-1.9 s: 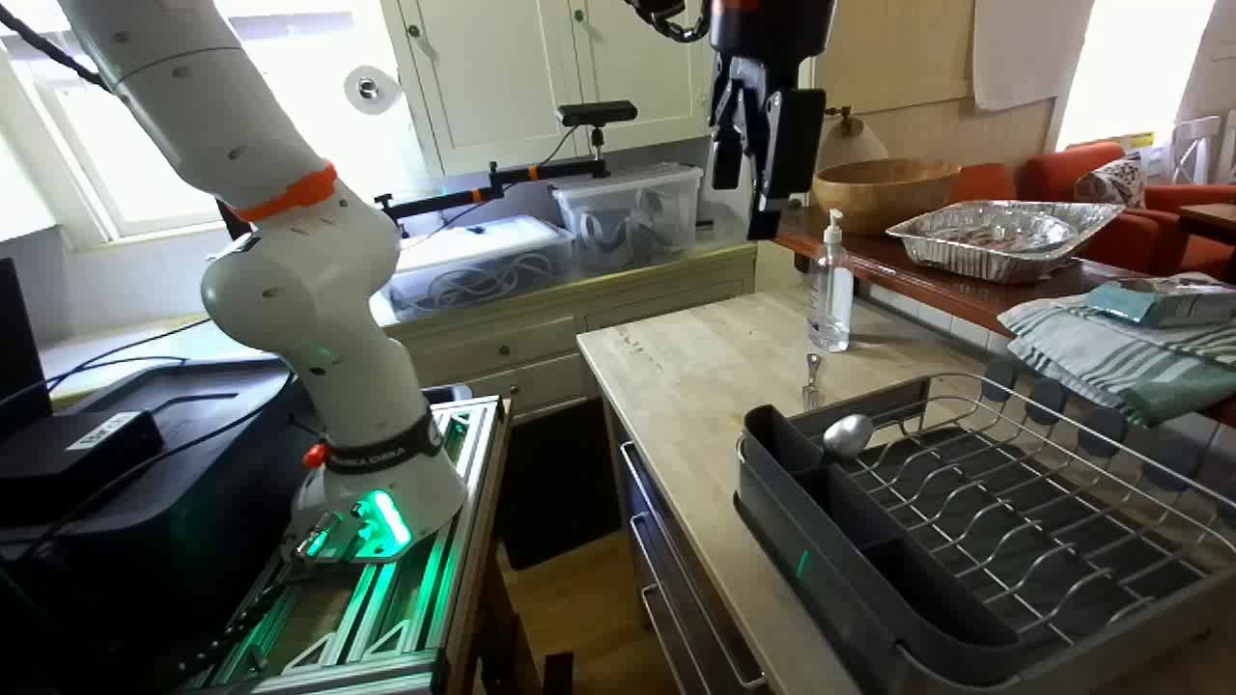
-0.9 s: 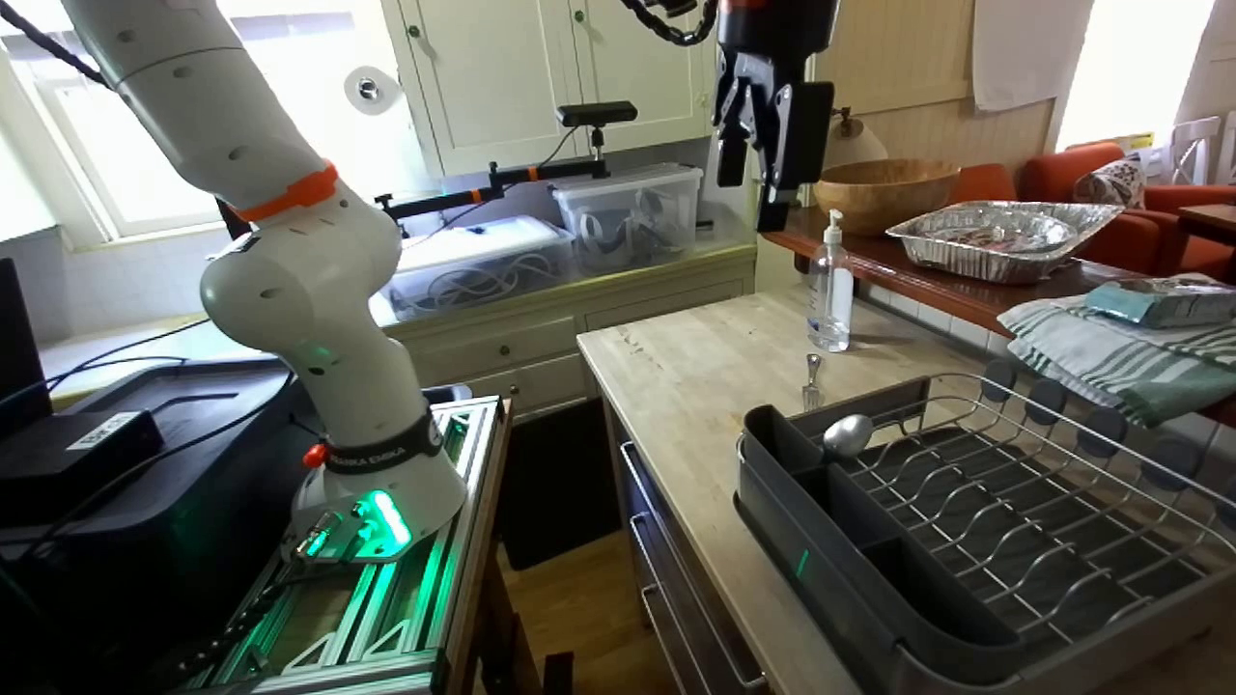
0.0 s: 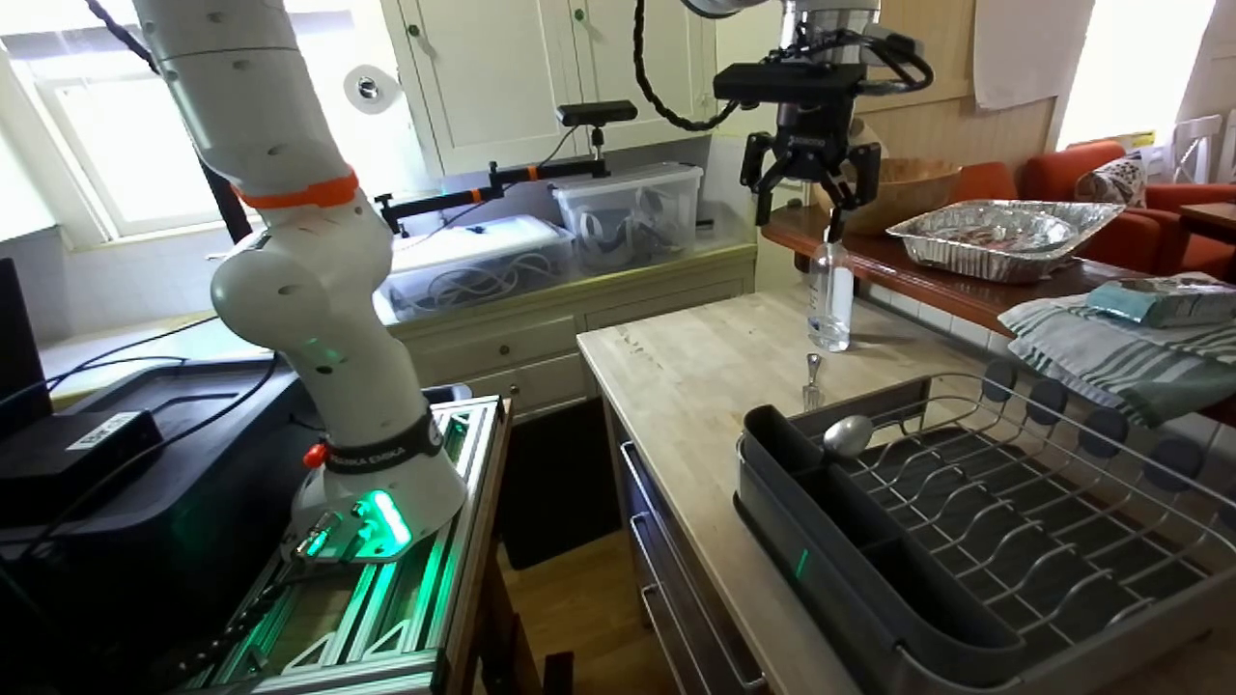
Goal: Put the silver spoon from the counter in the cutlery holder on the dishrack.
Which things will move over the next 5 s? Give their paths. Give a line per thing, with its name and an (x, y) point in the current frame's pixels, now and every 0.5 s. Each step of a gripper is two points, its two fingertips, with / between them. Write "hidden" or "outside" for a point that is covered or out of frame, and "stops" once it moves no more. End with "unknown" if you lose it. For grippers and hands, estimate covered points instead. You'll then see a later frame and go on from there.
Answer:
gripper: (833, 242)/(766, 227) (838, 242)/(770, 228) (830, 251)/(767, 234) (840, 298)/(787, 274) (843, 307)/(794, 282) (840, 318)/(797, 287) (822, 343)/(790, 307) (828, 368)/(797, 333) (832, 382)/(801, 347) (832, 383)/(801, 348) (812, 407)/(785, 373)

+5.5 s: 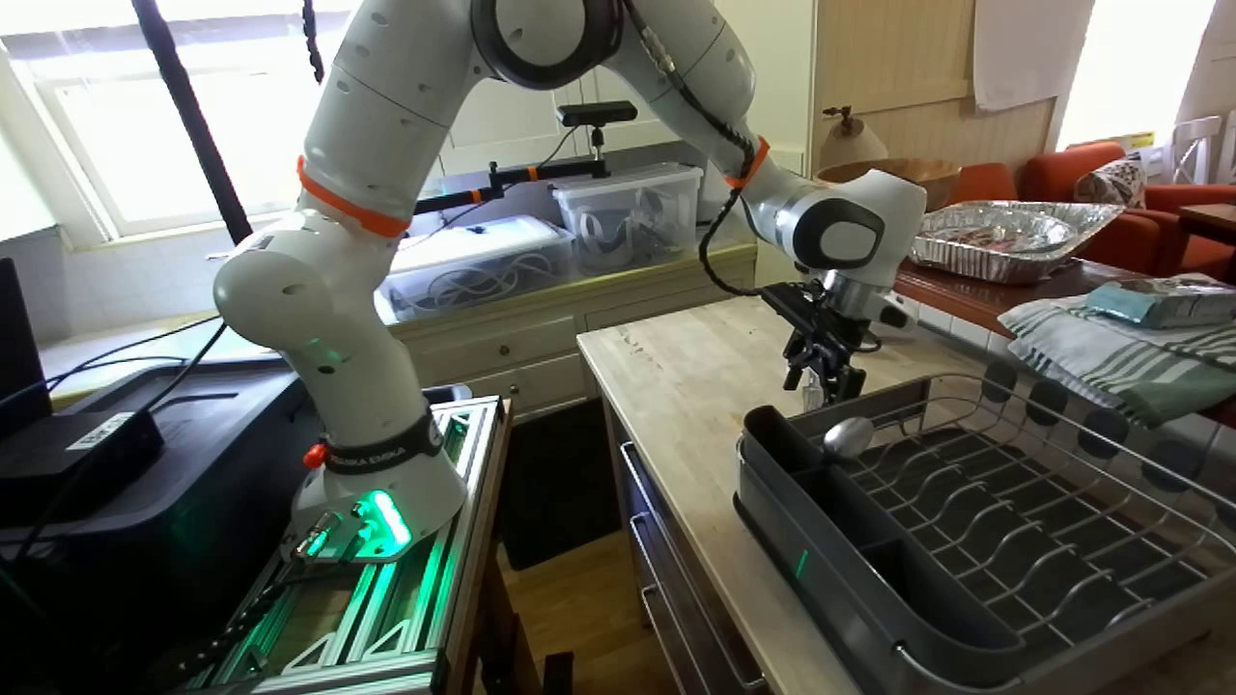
gripper: (821, 423)/(790, 392) (838, 425)/(804, 394) (839, 409)/(803, 380) (831, 413)/(795, 384) (827, 413)/(791, 384) (820, 400)/(784, 372) (828, 395)/(791, 366) (847, 395)/(811, 366) (846, 414)/(811, 382) (841, 423)/(807, 391) (831, 429)/(803, 403)

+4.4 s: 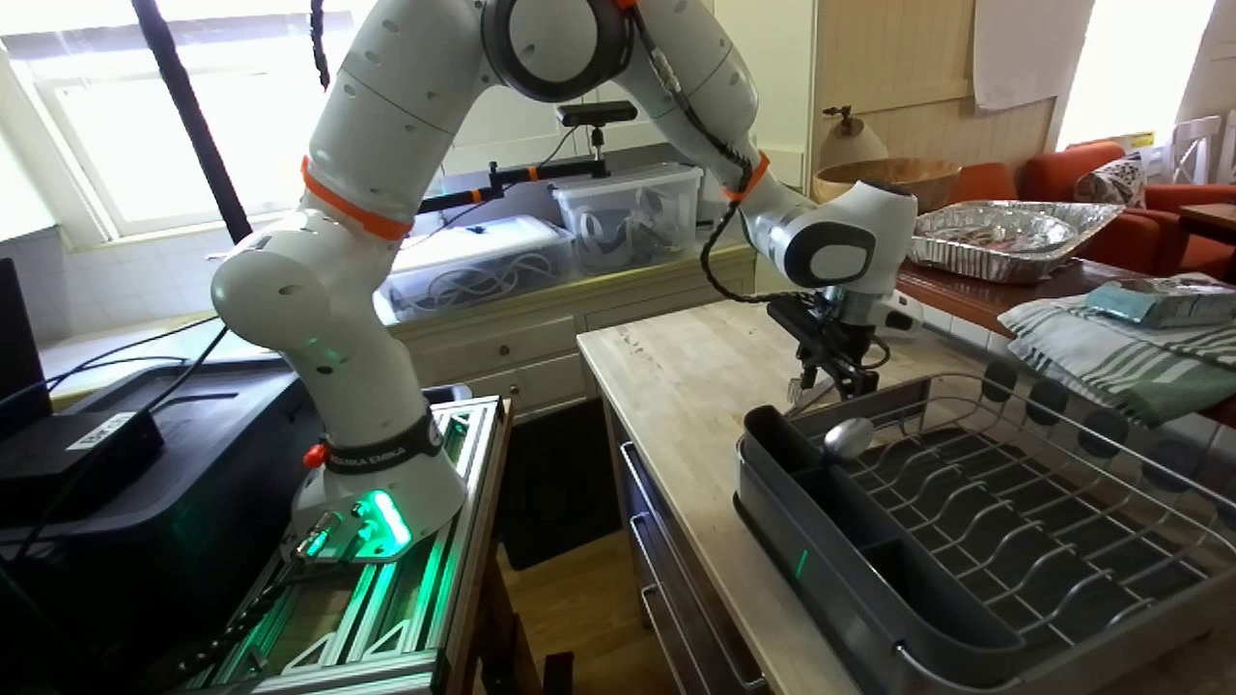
silver spoon: hidden hidden hidden (811, 407) (810, 391) (808, 367) (789, 342) (760, 315) (737, 301) (724, 296) (709, 292)
gripper: (841, 422)/(807, 390) (835, 428)/(804, 399) (818, 426)/(807, 415) (812, 422)/(809, 419) (813, 403)/(809, 400) (812, 374)/(808, 371) (791, 346)/(788, 342) (755, 317)/(753, 313) (729, 305)/(727, 301) (715, 300)/(714, 296) (699, 295)/(699, 290)

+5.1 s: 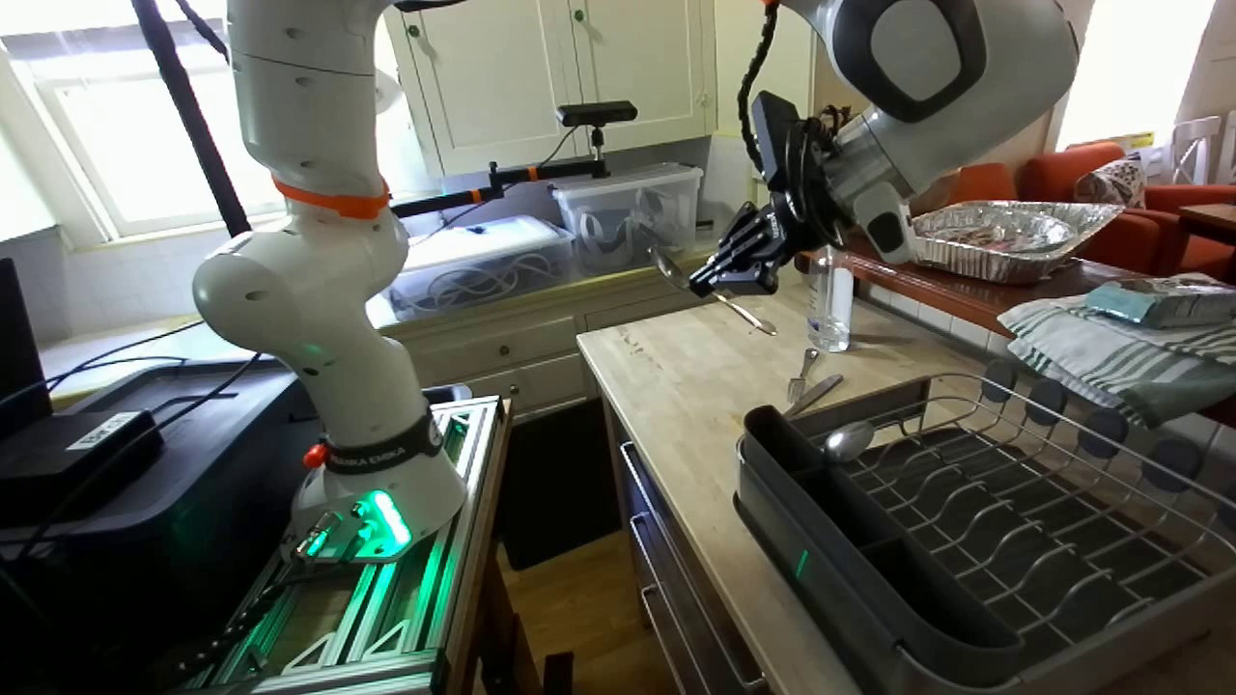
silver spoon: (705, 291) (699, 299) (694, 307) (691, 315) (700, 327) (708, 337) (716, 343) (725, 347) (728, 350) stops
gripper: (695, 294)/(695, 289) (681, 298)/(682, 292) (677, 301)/(678, 296) (677, 315)/(679, 309) (690, 330)/(692, 325) (693, 336)/(696, 330) (701, 340)/(703, 334) (711, 343)/(713, 338) (715, 344)/(718, 340) (712, 353)/(715, 349) (712, 358)/(714, 355)

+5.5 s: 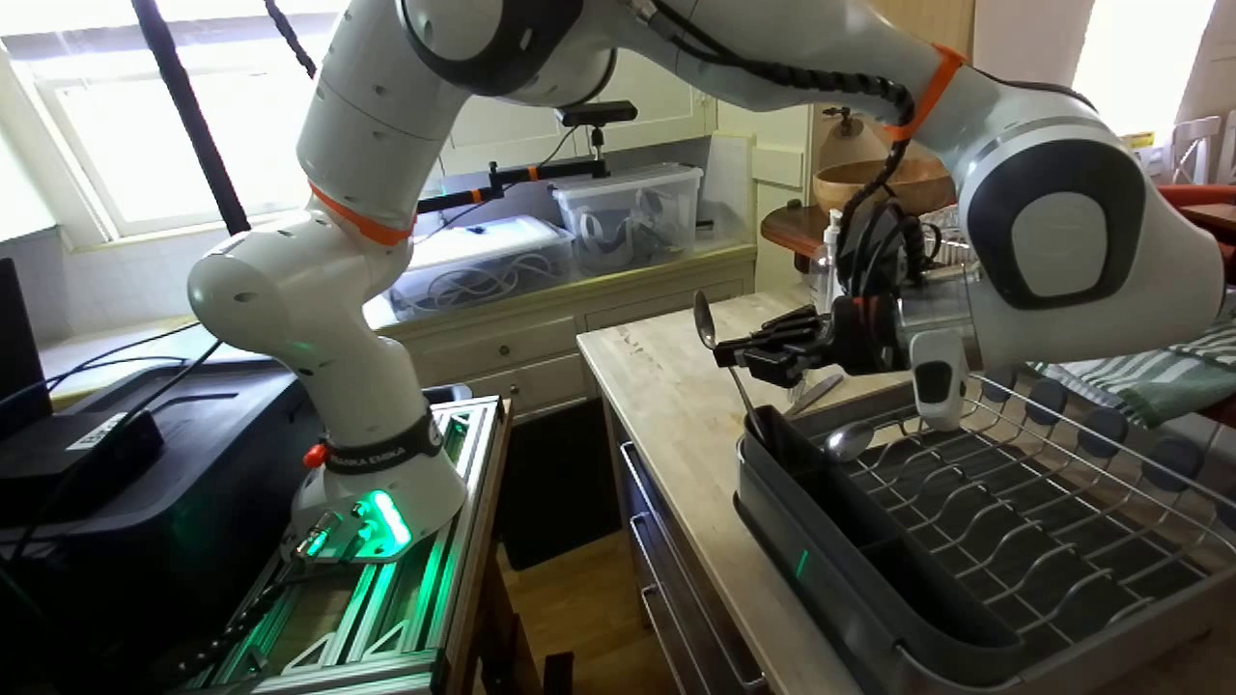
silver spoon: (728, 363) (733, 373) (737, 379) (740, 385) (743, 389) (747, 396) (756, 415) (763, 420) stops
gripper: (716, 360)/(719, 356) (719, 370)/(721, 366) (723, 378)/(725, 375) (727, 381)/(730, 378) (731, 385)/(734, 382) (734, 392)/(737, 389) (736, 393)/(741, 387) (739, 399)/(758, 375) (748, 390)/(770, 360) (774, 341)/(785, 319) (827, 314)/(823, 297)

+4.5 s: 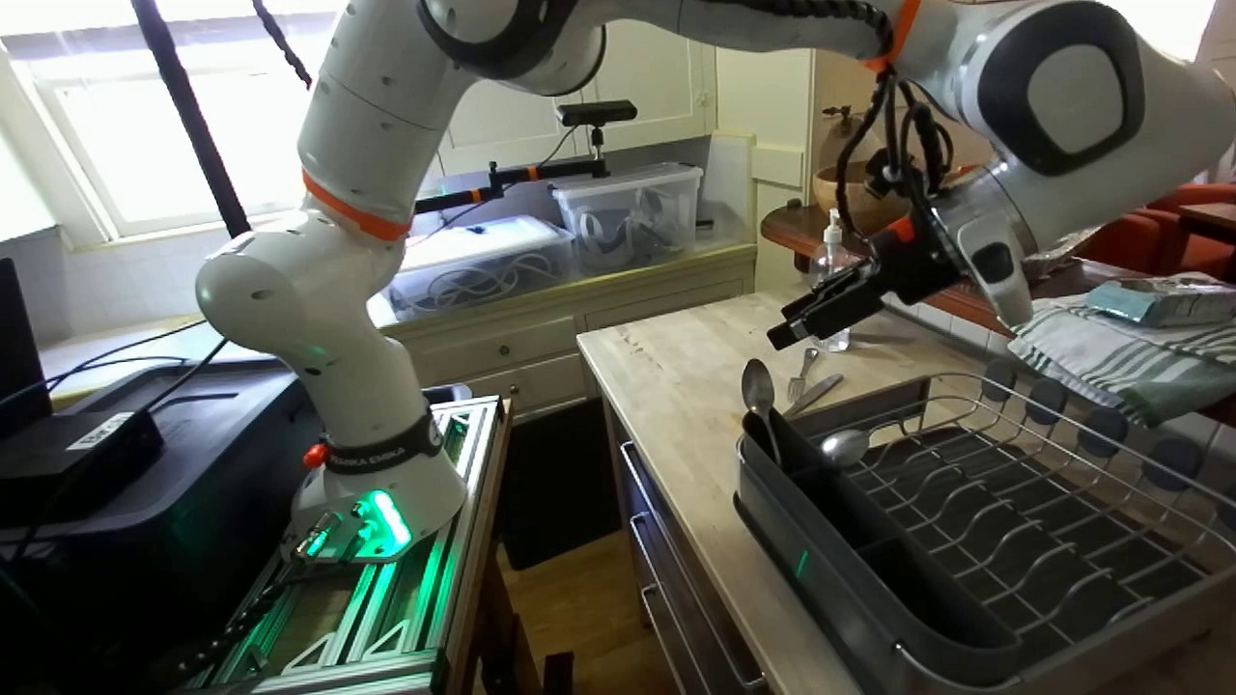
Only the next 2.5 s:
gripper: (772, 344)/(784, 321) (823, 314)/(820, 298) (878, 310)/(862, 289) (882, 315)/(861, 289) (853, 327)/(832, 298) (844, 328)/(824, 299)

